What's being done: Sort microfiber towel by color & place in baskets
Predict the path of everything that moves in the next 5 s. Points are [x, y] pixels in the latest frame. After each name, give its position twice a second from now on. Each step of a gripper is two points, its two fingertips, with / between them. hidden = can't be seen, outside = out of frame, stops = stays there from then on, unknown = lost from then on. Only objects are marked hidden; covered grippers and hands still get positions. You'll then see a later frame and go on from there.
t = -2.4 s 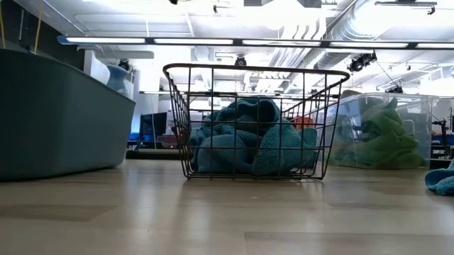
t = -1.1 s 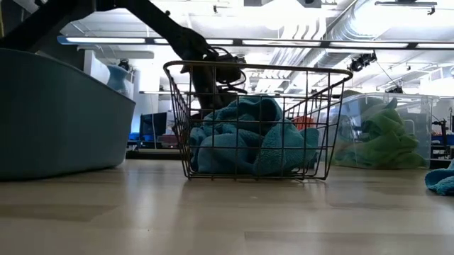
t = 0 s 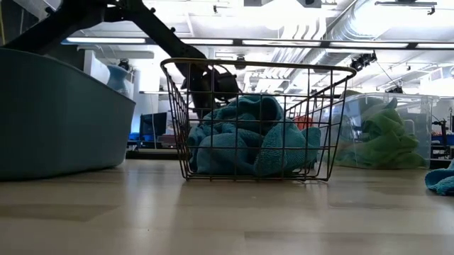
pink towel: hidden hidden hidden [230, 28] [199, 6] [236, 2] [237, 1] [191, 9] [144, 16] [104, 26] [90, 50]
robot's left gripper: [215, 152]/[228, 149] [218, 137]/[219, 137] [224, 57]/[224, 57] outside outside outside outside outside outside outside outside

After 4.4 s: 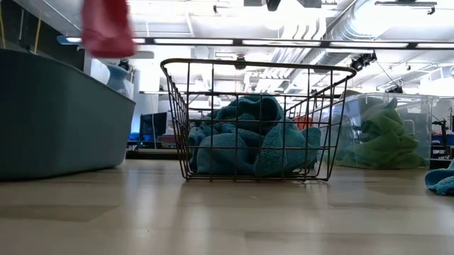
pink towel: [107, 21] [93, 45] [79, 70] hidden hidden hidden hidden hidden hidden hidden hidden
robot's left gripper: outside outside [51, 45]/[51, 45] [80, 57]/[80, 57] [48, 114]/[48, 114] [48, 125]/[48, 125] [52, 121]/[41, 120] [45, 69]/[19, 54] outside outside outside
robot's right gripper: outside outside outside outside outside outside outside outside outside outside [249, 62]/[263, 73]

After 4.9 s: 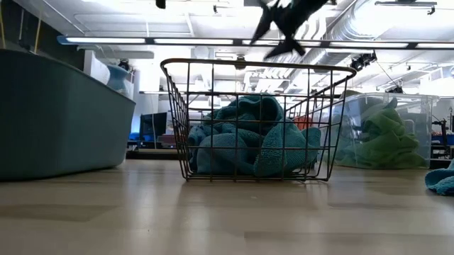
teal towel: [277, 152] [278, 151] [279, 151] [277, 146] [265, 125] [253, 105] [254, 58] [257, 18] [257, 29] [249, 43] [253, 88]
robot's right gripper: [250, 43]/[263, 57] [250, 123]/[267, 130] [261, 152]/[280, 154] [265, 162]/[283, 162] [275, 159]/[276, 159] [256, 86]/[256, 86] [260, 10]/[260, 11] outside outside outside [259, 66]/[259, 66]

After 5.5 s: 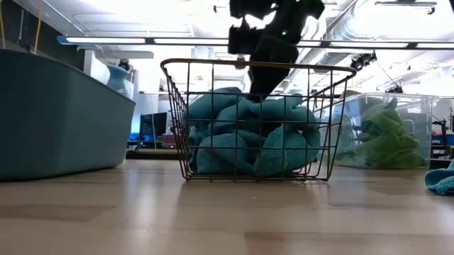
teal towel: [444, 180] [444, 180] [444, 180] [444, 180] [444, 180] [444, 180] [444, 180] [446, 174] [439, 126] [427, 52] [425, 96]
robot's right gripper: [249, 112]/[249, 112] [256, 125]/[253, 128] [244, 64]/[239, 73] [283, 33]/[280, 51] outside/[345, 6] outside outside outside outside outside outside

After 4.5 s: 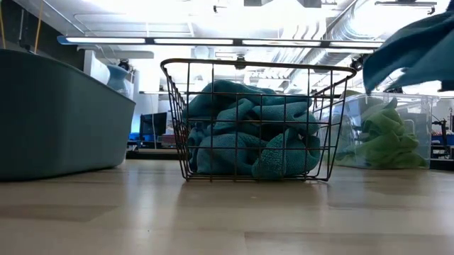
teal towel: [427, 52] [425, 96] [423, 140] [421, 166] [421, 166] [406, 144] [367, 89] [328, 33] [274, 25] [258, 60] [257, 82]
robot's right gripper: outside outside outside outside outside outside outside outside outside outside [234, 38]/[234, 38]

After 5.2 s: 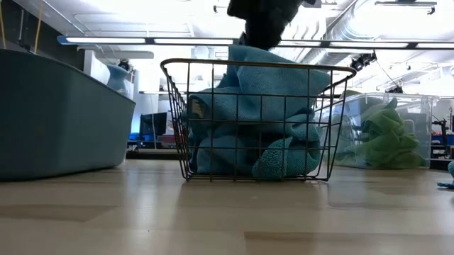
teal towel: [252, 118] [253, 125] [253, 126] [253, 125] [253, 124] [253, 123] [253, 123] [253, 123] [257, 131] [257, 129] [256, 126]
teal towel: [255, 89] [253, 104] [250, 107] [251, 105] [252, 103] [253, 102] [253, 102] [240, 99] [238, 116] [237, 112] [236, 107]
robot's right gripper: [237, 67]/[237, 67] [243, 129]/[243, 129] [241, 139]/[240, 140] [235, 95]/[230, 101] [240, 47]/[234, 60] [290, 6]/[276, 28] [305, 55]/[304, 55] [247, 94]/[247, 94] [244, 148]/[244, 148] [242, 122]/[242, 122] [229, 73]/[229, 73]

